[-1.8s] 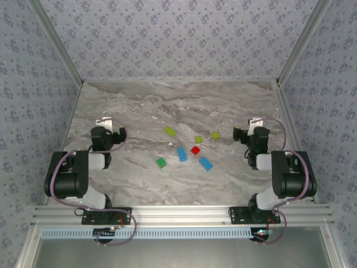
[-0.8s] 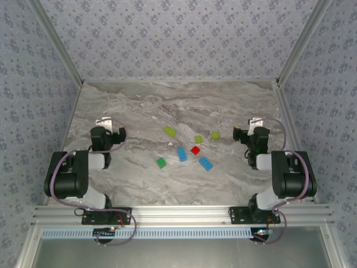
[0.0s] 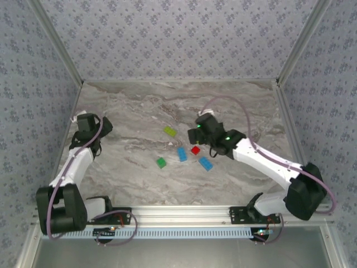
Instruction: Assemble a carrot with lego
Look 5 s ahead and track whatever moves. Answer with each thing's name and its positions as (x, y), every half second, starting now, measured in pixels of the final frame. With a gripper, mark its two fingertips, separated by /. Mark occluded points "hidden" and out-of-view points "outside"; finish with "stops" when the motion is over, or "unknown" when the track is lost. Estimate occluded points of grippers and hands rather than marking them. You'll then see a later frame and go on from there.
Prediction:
long blue lego brick: (182, 154) (182, 154) (182, 154) hidden hidden hidden (180, 156) hidden (163, 160) stops
robot's left gripper: (88, 133)/(104, 122) (91, 144)/(106, 131) stops
robot's right gripper: (194, 132)/(213, 128) (177, 149)/(190, 144) (174, 150)/(187, 147) (176, 157)/(189, 153) (177, 157)/(188, 153) (175, 154)/(181, 152) (171, 155)/(176, 152) (160, 157)/(165, 154) (160, 160)/(165, 157) stops

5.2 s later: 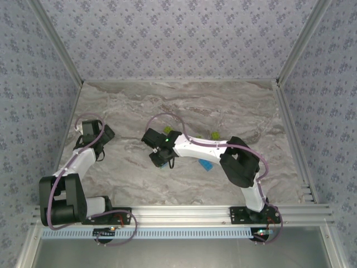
long blue lego brick: (162, 160) (161, 160) (165, 158) (168, 149) stops
dark green lego brick: (161, 162) (161, 162) (165, 160) (167, 151) stops
robot's right gripper: (158, 161)/(163, 158) (158, 162)/(163, 158) (162, 156)/(166, 153) (165, 147)/(170, 143) (166, 148)/(170, 145) (163, 150)/(173, 144) (180, 145)/(194, 137) (202, 165)/(215, 159) (201, 165)/(211, 160) (202, 163)/(208, 160) (176, 134)/(182, 131)

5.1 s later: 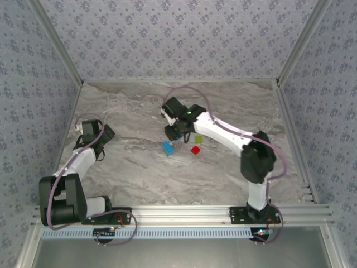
long blue lego brick: (168, 149) (168, 149) (168, 149) (168, 149) (168, 149) (168, 149) (168, 149) (168, 149) (168, 149) (170, 153) (173, 156)
dark green lego brick: (168, 151) (168, 151) (168, 151) (168, 151) (168, 151) (168, 151) (168, 151) (168, 151) (168, 151) (170, 155) (173, 158)
long blue lego brick: hidden (168, 143) (168, 144) (168, 146) (168, 146) (168, 146) (168, 147) (168, 147) (168, 147) (170, 151) (173, 154)
robot's right gripper: (171, 135)/(176, 132) (165, 142)/(170, 139) (164, 143)/(169, 139) (164, 146)/(169, 143) (164, 146)/(169, 143) (163, 147)/(169, 144) (164, 148)/(169, 144) (164, 150)/(169, 146) (164, 150)/(169, 147) (165, 150)/(170, 147) (171, 154)/(176, 150)

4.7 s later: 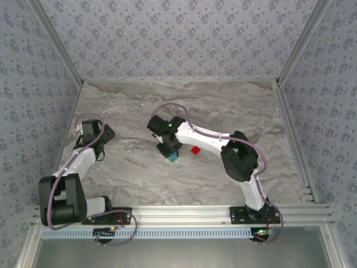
robot's right gripper: (167, 153)/(172, 149) (173, 155)/(178, 151) (171, 156)/(179, 150) (173, 145)/(186, 137) (198, 152)/(210, 146) (193, 154)/(204, 148) (191, 150)/(199, 146) (192, 151)/(198, 147) (191, 146)/(197, 142) (173, 141)/(179, 138) (172, 148)/(177, 144)

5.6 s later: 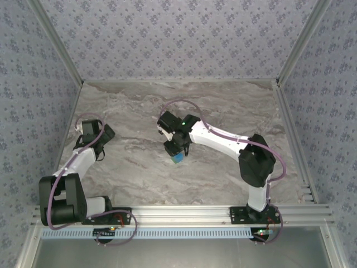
long blue lego brick: (176, 156) (176, 156) (176, 156) (176, 156) (175, 156) (175, 156) (173, 159) (171, 162) (170, 167) stops
dark green lego brick: (176, 159) (176, 159) (176, 159) (176, 159) (175, 159) (175, 159) (173, 162) (171, 165) (170, 170) stops
long blue lego brick: (176, 154) (176, 154) (176, 154) (176, 154) (175, 154) (175, 154) (173, 157) (171, 160) (170, 164) stops
robot's right gripper: (172, 151)/(177, 148) (172, 152)/(177, 148) (172, 153)/(177, 149) (172, 153)/(177, 150) (172, 154)/(176, 151) (170, 153)/(175, 149) (169, 151)/(174, 147) (168, 160)/(171, 154) (166, 167)/(168, 161) (165, 169)/(167, 162) (166, 169)/(169, 157)

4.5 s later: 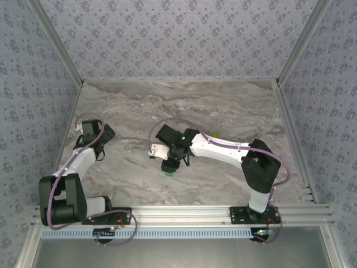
long lime green lego brick: hidden hidden hidden (170, 131) (170, 131) (170, 131) (171, 137) (171, 147) (171, 153) (170, 157) (169, 160)
robot's right gripper: (165, 169)/(167, 162) (166, 169)/(169, 157) (162, 138)/(168, 124) (167, 134)/(175, 124) (167, 133)/(174, 125) (168, 134)/(173, 128) (171, 133)/(174, 129) (171, 142)/(173, 138) (172, 156)/(174, 151) (171, 160)/(173, 155) (171, 161)/(173, 157)

